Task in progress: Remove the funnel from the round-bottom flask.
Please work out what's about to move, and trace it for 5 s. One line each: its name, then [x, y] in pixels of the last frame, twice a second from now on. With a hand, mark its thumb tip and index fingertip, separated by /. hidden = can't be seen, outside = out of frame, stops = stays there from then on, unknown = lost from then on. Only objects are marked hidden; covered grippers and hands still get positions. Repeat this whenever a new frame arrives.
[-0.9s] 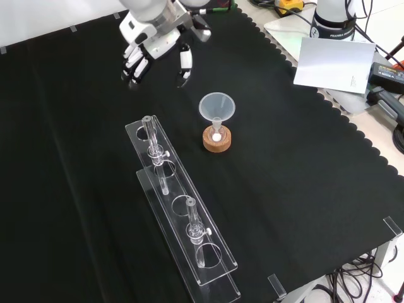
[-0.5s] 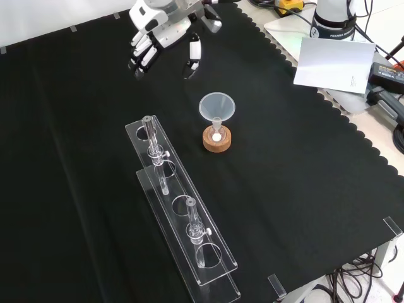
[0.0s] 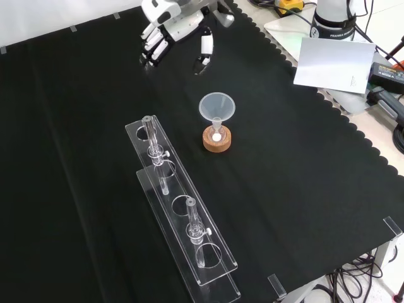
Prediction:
translucent plastic funnel: [217, 109] [217, 109] [217, 109] [217, 109] [217, 109] [217, 109] [217, 109] [217, 109] [217, 107] [217, 104] [217, 94]
white five-fingered robot hand: [197, 73]/[150, 71] [226, 79]/[174, 77] [239, 88]/[186, 87] [246, 98]/[191, 100] [248, 105]/[192, 109] [245, 110]/[190, 115] [244, 114]/[190, 120] [242, 116]/[190, 123] [240, 115]/[191, 119] [237, 112]/[191, 112] [236, 104]/[192, 101]

